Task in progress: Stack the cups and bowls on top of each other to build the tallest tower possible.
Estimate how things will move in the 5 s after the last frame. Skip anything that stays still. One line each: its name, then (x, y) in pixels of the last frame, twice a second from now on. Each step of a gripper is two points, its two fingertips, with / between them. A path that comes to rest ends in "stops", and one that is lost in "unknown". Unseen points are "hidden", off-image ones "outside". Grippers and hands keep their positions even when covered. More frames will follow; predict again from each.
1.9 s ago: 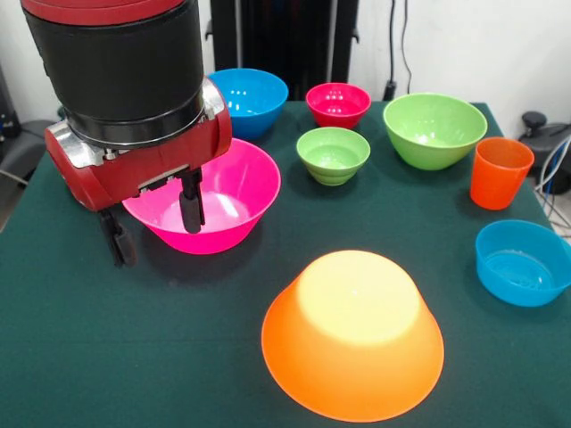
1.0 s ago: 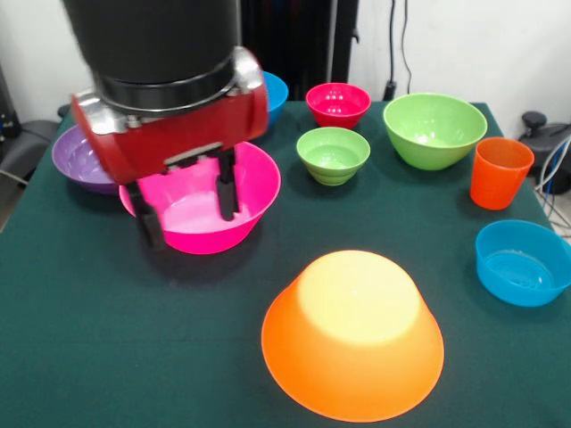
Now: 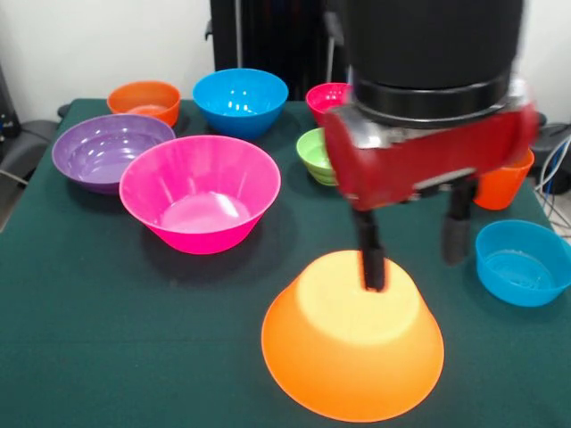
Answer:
gripper: (448, 263)/(390, 282) (533, 274)/(476, 293) (569, 283)/(514, 300) (560, 292)/(504, 306) (527, 304)/(473, 316) (534, 278)/(483, 292) outside/(537, 260) (551, 247)/(504, 264) (503, 249)/(459, 263) (483, 253)/(441, 266) (486, 287)/(444, 299)

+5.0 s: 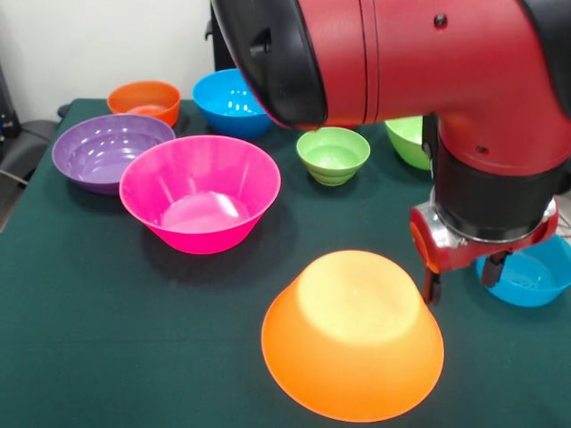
gripper: (486, 287)/(444, 300) (485, 309)/(445, 321) (483, 309)/(443, 321) (485, 308)/(445, 321) (486, 308)/(446, 321) (489, 307)/(448, 320) (498, 287)/(454, 300) (456, 261)/(407, 273) (364, 270)/(312, 279) (305, 283)/(253, 290) (285, 305)/(234, 311)

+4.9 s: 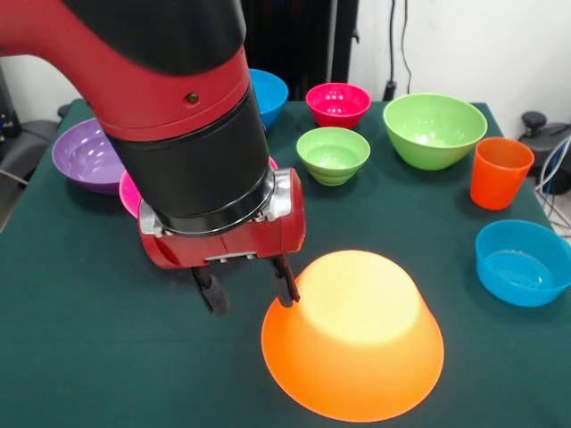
gripper: (285, 304)/(234, 310) (280, 294)/(230, 300) (260, 261)/(207, 267) (233, 242)/(177, 249) (172, 223)/(117, 228) (97, 200)/(42, 204) (84, 192)/(29, 198) (118, 161)/(64, 169) (129, 143)/(75, 152) (158, 163)/(103, 175) (194, 226)/(142, 239)

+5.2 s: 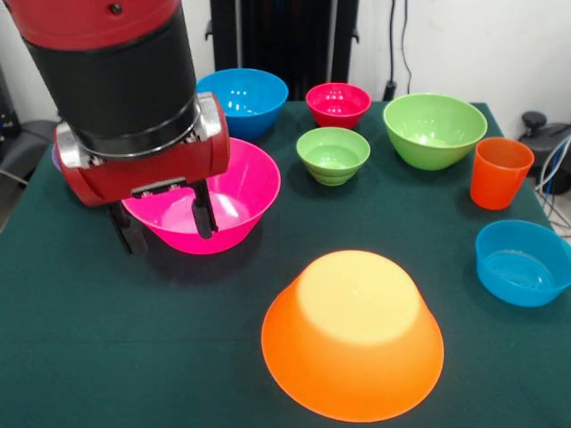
gripper: (204, 236)/(153, 249) (232, 242)/(182, 256) (321, 256)/(272, 274) (416, 280)/(368, 298) (486, 290)/(437, 306) (552, 240)/(503, 260) (562, 169)/(516, 191) (547, 148)/(501, 170) (539, 178)/(492, 198) (525, 220)/(478, 239) (492, 242)/(447, 259)

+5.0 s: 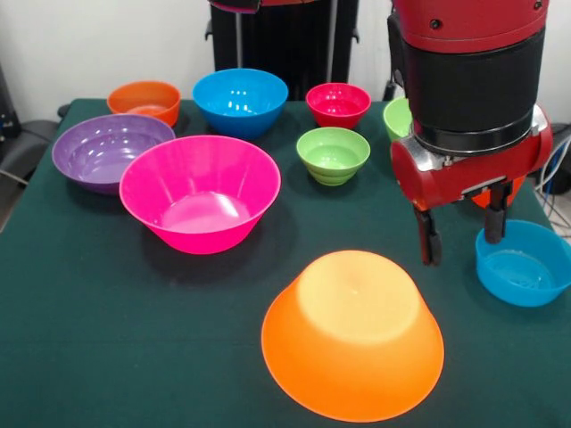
gripper: (492, 242)/(447, 259) (487, 243)/(442, 259) (488, 229)/(444, 245) (457, 162)/(419, 175) (431, 126)/(398, 133) (470, 134)/(439, 137) (514, 135)/(482, 137) (496, 146)/(467, 148) (456, 164)/(429, 165) (439, 179)/(414, 180) (445, 179)/(420, 181)

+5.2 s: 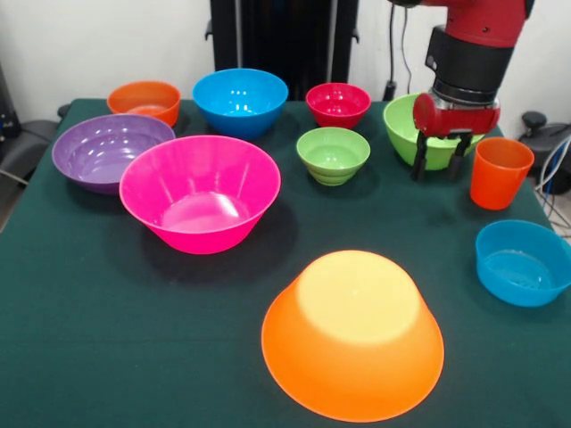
gripper: (448, 178)/(423, 179) (460, 172)/(433, 173) (469, 168)/(441, 168) (483, 163)/(455, 164) (497, 164)/(469, 165) (502, 163)/(473, 165) (501, 165)/(473, 167) (493, 170)/(466, 172) (489, 172)/(462, 174) (499, 169)/(472, 170) (513, 158)/(484, 160)

